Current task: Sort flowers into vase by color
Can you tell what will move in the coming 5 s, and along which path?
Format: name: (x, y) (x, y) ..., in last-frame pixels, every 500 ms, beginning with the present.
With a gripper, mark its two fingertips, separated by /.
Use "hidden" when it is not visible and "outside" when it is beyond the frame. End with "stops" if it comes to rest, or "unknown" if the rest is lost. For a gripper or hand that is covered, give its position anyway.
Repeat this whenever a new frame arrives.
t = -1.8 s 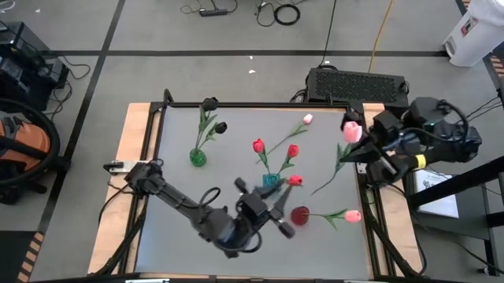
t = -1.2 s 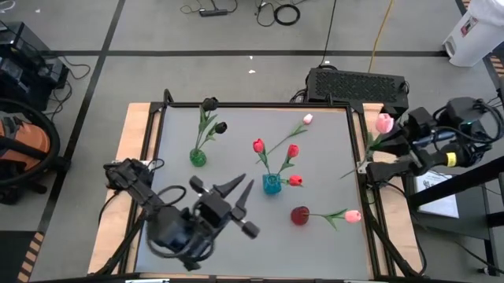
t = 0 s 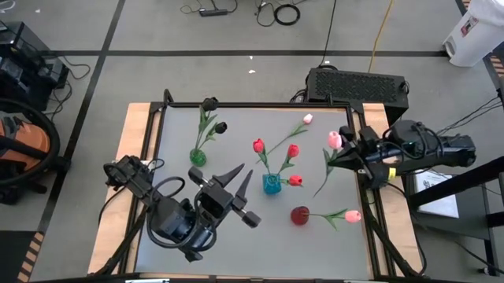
pink tulip: (329, 161) (319, 167) (315, 173) (311, 179) (310, 185) (310, 185) (309, 185) (308, 185) (305, 188) (303, 190) (298, 212)
robot's left gripper: (245, 163)/(253, 169) (245, 162)/(253, 168) (245, 162)/(253, 168) (245, 162)/(253, 168) (245, 162)/(253, 168) (242, 171)/(250, 177) (238, 174)/(246, 181) stops
robot's right gripper: (328, 163)/(328, 163) (318, 169)/(318, 169) (310, 176)/(310, 176) (310, 180)/(310, 180) (309, 187)/(309, 187) (309, 187)/(309, 187) (309, 187)/(309, 187) (307, 186)/(307, 186) (303, 191)/(303, 191) (303, 194)/(302, 191) (308, 203)/(302, 192)

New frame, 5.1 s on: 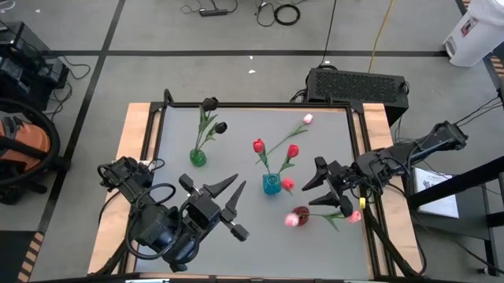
pink tulip: (296, 218) (298, 241) stops
robot's left gripper: (238, 173)/(246, 180) (238, 173)/(246, 180) (238, 173)/(245, 180) (224, 162)/(231, 171) (239, 139)/(242, 149) (243, 109)/(246, 116) (238, 86)/(242, 91) (232, 83)/(237, 87) (231, 78)/(235, 82) (231, 74)/(234, 80) (230, 79)/(233, 85)
robot's right gripper: (308, 204)/(302, 191) (318, 202)/(310, 188) (324, 198)/(315, 184) (325, 197)/(316, 184) (325, 196)/(316, 184) (324, 195)/(316, 184) (318, 186)/(313, 175) (314, 145)/(316, 140) (314, 130)/(320, 131) (302, 136)/(310, 141) (301, 130)/(308, 137)

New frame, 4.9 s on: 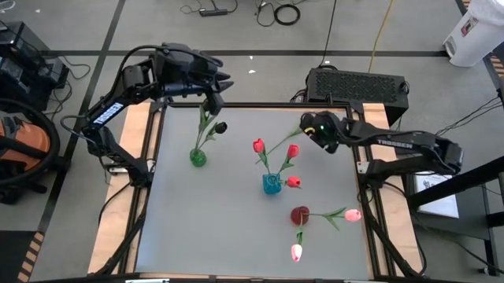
pink tulip: (291, 134) (291, 134) (291, 134) (291, 134) (291, 134) (291, 134) (291, 134) (292, 134) (293, 133) (292, 132) (291, 124)
robot's left gripper: (229, 78)/(232, 84) (232, 84)/(235, 90) (235, 91)/(237, 98) (237, 98)/(239, 105) (236, 101)/(238, 108) (235, 103)/(237, 110) stops
robot's right gripper: (302, 131)/(309, 137) (298, 126)/(305, 133) (292, 122)/(298, 130) (296, 122)/(304, 128) (293, 123)/(301, 128) (295, 126)/(304, 131) (296, 125)/(305, 129) (292, 128)/(301, 131) (295, 129)/(298, 130) (294, 129)/(294, 129) (289, 121)/(289, 121)

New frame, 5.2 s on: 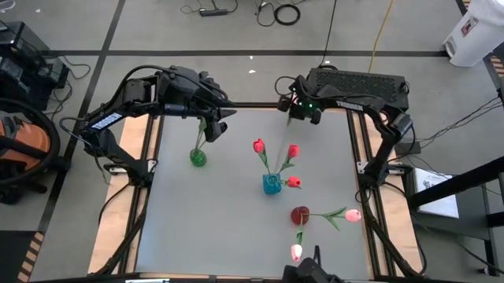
pink tulip: (290, 120) (294, 107) (304, 94) (317, 89) (329, 103) (344, 121) (355, 135) (350, 144) (344, 153) (339, 162) (334, 172)
robot's left gripper: (233, 105)/(235, 112) (234, 104)/(236, 111) (234, 104)/(236, 111) (234, 104)/(236, 111) (233, 103)/(235, 109) (233, 103)/(235, 109) (238, 93)/(240, 100) (238, 90)/(241, 96) (243, 93)/(246, 100) stops
robot's right gripper: (289, 117)/(289, 117) (294, 102)/(294, 102) (304, 89)/(304, 89) (317, 87)/(317, 87) (327, 101)/(327, 101) (345, 121)/(345, 121) (354, 137)/(354, 137) (346, 141)/(346, 141) (341, 147)/(341, 147) (338, 160)/(338, 160) (334, 175)/(334, 175)

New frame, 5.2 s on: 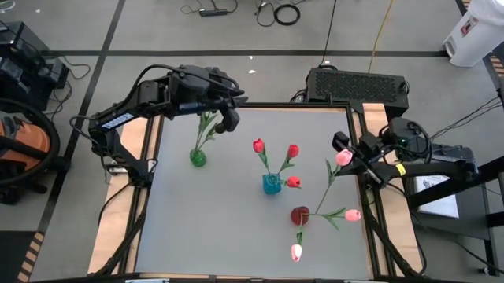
pink tulip: (332, 175) (321, 176) (315, 175) (313, 178) (311, 186) (309, 197) (306, 202) (299, 200) (292, 197) (287, 196) (287, 196)
robot's left gripper: (243, 92)/(247, 98) (243, 92)/(247, 98) (243, 92)/(246, 98) (243, 92)/(246, 98) (243, 92)/(246, 98) (243, 92)/(246, 98) (243, 92)/(246, 98) (243, 92)/(246, 98) (243, 93)/(247, 98) (243, 93)/(247, 98) (227, 91)/(231, 95)
robot's right gripper: (334, 174)/(334, 174) (325, 172)/(325, 172) (316, 172)/(316, 172) (315, 175)/(315, 175) (313, 184)/(313, 184) (311, 194)/(311, 194) (312, 201)/(307, 196) (321, 204)/(310, 192) (328, 191)/(318, 178) (338, 158)/(337, 155) (346, 134)/(346, 134)

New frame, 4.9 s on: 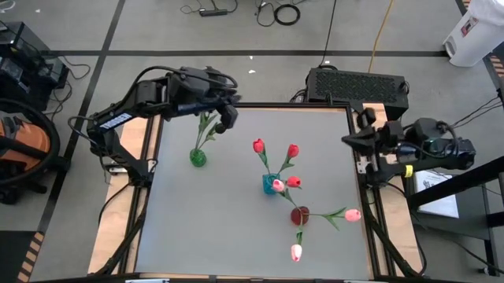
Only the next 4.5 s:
robot's left gripper: (236, 91)/(240, 96) (184, 88)/(189, 93) (137, 95)/(142, 99) (151, 114)/(155, 117) (165, 128)/(168, 131) stops
robot's right gripper: (341, 140)/(341, 140) (357, 135)/(357, 135) (351, 146)/(351, 146) (351, 146)/(351, 146) (345, 147)/(345, 147) (330, 157)/(330, 157) stops

